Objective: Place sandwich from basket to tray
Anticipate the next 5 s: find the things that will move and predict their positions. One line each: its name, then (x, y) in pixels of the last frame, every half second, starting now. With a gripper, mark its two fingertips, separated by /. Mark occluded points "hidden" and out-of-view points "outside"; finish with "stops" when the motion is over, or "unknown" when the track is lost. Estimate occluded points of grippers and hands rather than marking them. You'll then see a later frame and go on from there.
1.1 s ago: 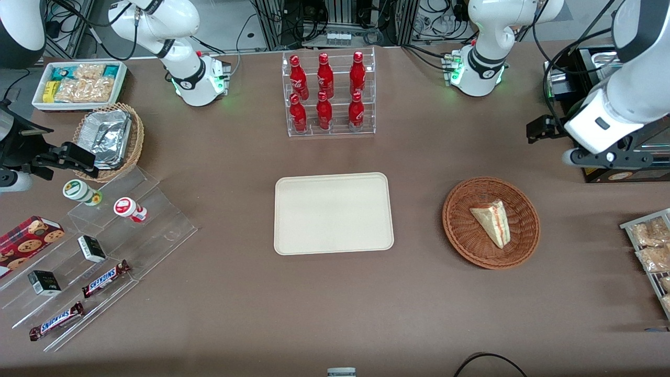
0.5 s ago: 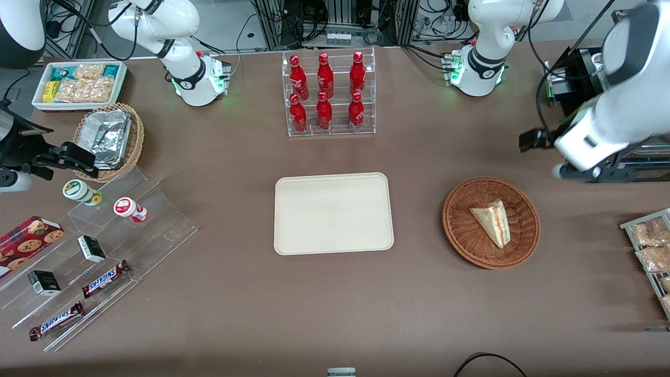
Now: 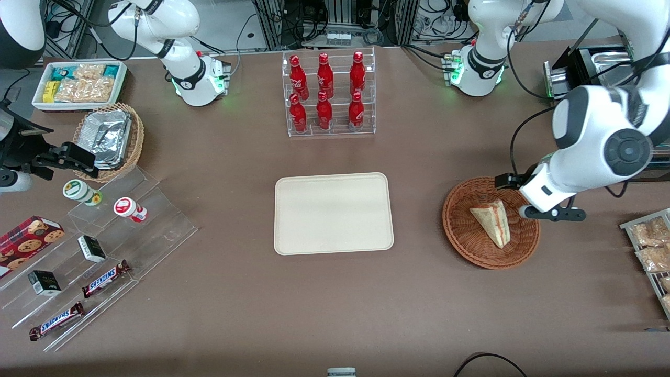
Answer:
triangular sandwich: (493, 222) (493, 222) (493, 222) (493, 222) (493, 222) (489, 221) (451, 222) (385, 221) (352, 219) (348, 219) (344, 220)
gripper: (500, 186)/(534, 188) (489, 203)/(519, 197) (489, 217)/(512, 202) (484, 216)/(506, 201) (485, 217)/(502, 206) (499, 212)/(504, 209) (450, 209)/(455, 207) (378, 207)/(382, 206) (340, 205)/(345, 205) (340, 207)/(344, 206) (334, 211)/(348, 207)

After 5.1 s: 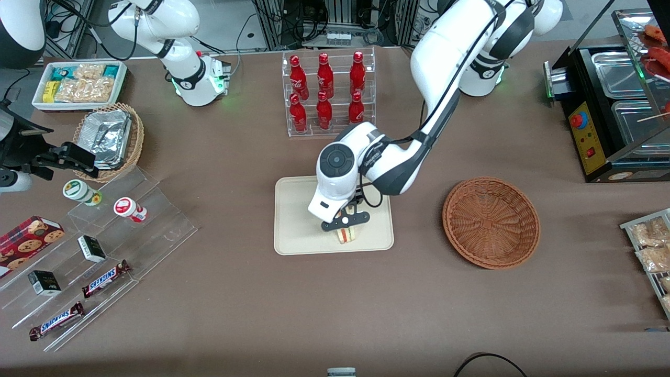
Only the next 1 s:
gripper: (330, 212)/(349, 207) (337, 212)/(368, 207) (399, 227)/(433, 221)

